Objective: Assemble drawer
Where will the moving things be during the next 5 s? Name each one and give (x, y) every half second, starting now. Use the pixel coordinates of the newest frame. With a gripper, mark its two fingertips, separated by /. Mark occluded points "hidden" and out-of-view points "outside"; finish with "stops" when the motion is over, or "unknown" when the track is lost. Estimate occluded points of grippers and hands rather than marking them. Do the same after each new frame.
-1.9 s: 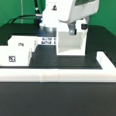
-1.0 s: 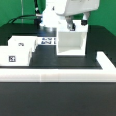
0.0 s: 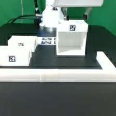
white drawer housing: (72, 38) (72, 38) (72, 38) (72, 38) (72, 38) (72, 38) (71, 39) (72, 46) (74, 51) (76, 50) (78, 50)
gripper: (68, 20)/(83, 19) (78, 22)/(95, 22) (78, 24)/(95, 24) (76, 26)/(92, 26) (83, 26)/(85, 26) (84, 26)/(85, 26) (84, 27)/(85, 27) (87, 33)/(88, 33) (90, 38)/(91, 38) (92, 37)/(93, 37) (96, 39)/(97, 39)

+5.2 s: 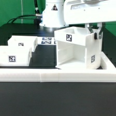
white drawer housing: (79, 49) (83, 49) (87, 49) (91, 50) (94, 52) stops
gripper: (95, 39)/(96, 39) (96, 38)/(97, 38) (95, 39)/(96, 39) (98, 44)/(98, 44) (99, 46)/(100, 46) (98, 44)/(103, 46) (97, 43)/(105, 47) (88, 31)/(103, 32) (76, 28)/(98, 28) (65, 27)/(88, 25) (46, 32)/(68, 31)

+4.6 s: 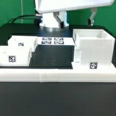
white drawer with knob: (15, 56) (15, 56) (15, 56) (15, 56) (15, 56) (15, 56) (15, 56) (15, 56) (21, 56) (28, 57) (35, 57)
gripper: (64, 27)/(87, 25) (43, 33)/(64, 33) (39, 35)/(60, 34) (22, 42)/(42, 42) (21, 51)/(39, 51) (20, 56)/(39, 57) (26, 56)/(33, 57) (29, 56)/(30, 56) (32, 56)/(33, 56) (37, 56)/(38, 56) (45, 56)/(46, 56)

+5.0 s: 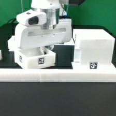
white drawer with knob: (35, 57) (41, 58) (47, 59) (53, 60) (54, 61) (55, 61) (57, 61) (58, 61) (60, 62) (61, 62) (62, 62)
gripper: (45, 56)/(46, 56) (44, 55)/(45, 55) (47, 56)/(48, 56) (49, 57)/(50, 56) (51, 58)/(51, 58) (53, 59)/(53, 58) (52, 59)/(52, 58) (53, 59)/(53, 58) (55, 59)/(55, 58) (56, 59)/(56, 59) (58, 60)/(58, 59)

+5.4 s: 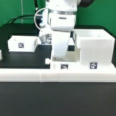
white drawer with knob: (64, 62) (64, 62) (64, 62) (65, 62) (65, 62) (65, 63) (66, 63) (67, 63) (66, 63) stops
gripper: (58, 60)/(58, 59) (58, 60)/(58, 60) (58, 60)/(58, 60) (57, 60)/(57, 59) (58, 60)/(58, 59) (58, 60)/(58, 59) (59, 60)/(59, 60) (59, 60)/(59, 60) (59, 60)/(58, 54) (51, 51)/(50, 42) (43, 50)/(43, 42)

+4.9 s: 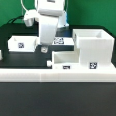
white drawer with knob: (66, 63) (66, 63) (66, 63) (71, 63) (76, 62) (80, 62) (80, 62) (80, 62) (81, 62) stops
gripper: (43, 50)/(43, 42) (39, 55)/(38, 46) (46, 59)/(45, 49) (57, 60)/(57, 49) (58, 60)/(58, 49) (60, 59)/(59, 48) (49, 57)/(50, 47) (59, 59)/(59, 48) (63, 58)/(62, 47) (55, 57)/(56, 47) (64, 60)/(63, 49)

